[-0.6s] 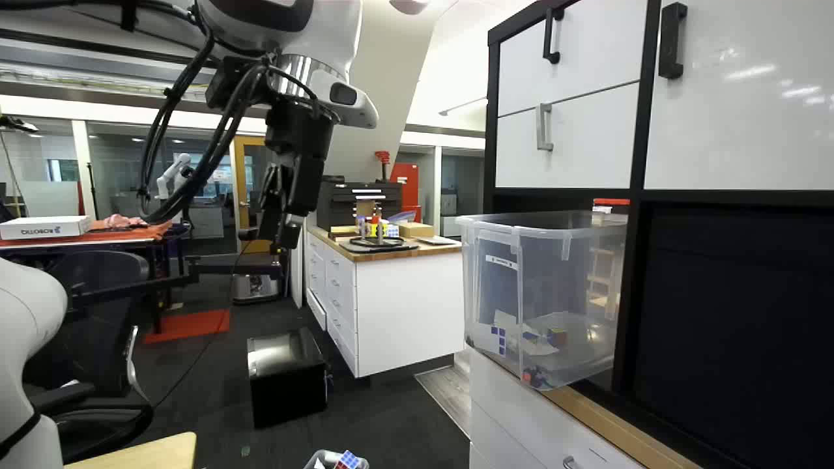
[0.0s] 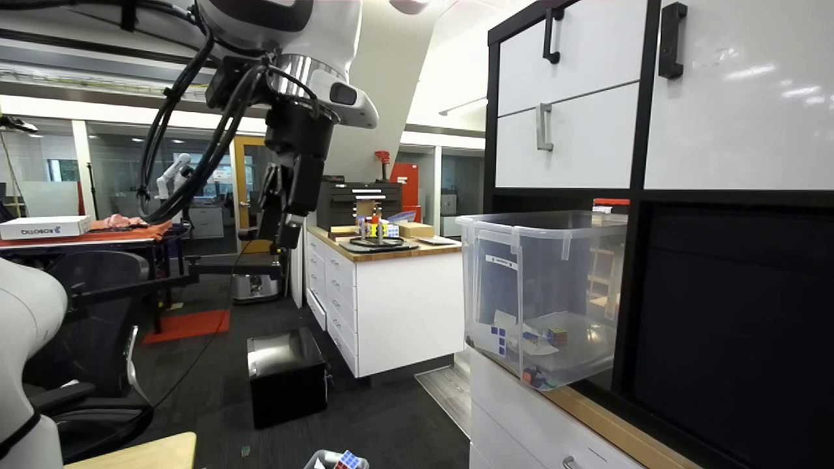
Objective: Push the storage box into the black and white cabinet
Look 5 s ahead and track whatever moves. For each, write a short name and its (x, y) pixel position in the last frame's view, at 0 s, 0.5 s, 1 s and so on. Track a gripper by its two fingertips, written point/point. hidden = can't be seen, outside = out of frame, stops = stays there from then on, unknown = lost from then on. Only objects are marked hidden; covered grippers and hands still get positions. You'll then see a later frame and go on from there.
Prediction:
black robot gripper: (266, 238)/(287, 248) (302, 248)/(323, 258) (338, 258)/(360, 269) (374, 267)/(397, 279) (391, 270)/(416, 280) (394, 271)/(419, 283) (412, 274)/(438, 287) (435, 275)/(462, 289) (452, 271)/(481, 285) (470, 267)/(499, 280) (484, 263)/(515, 276)

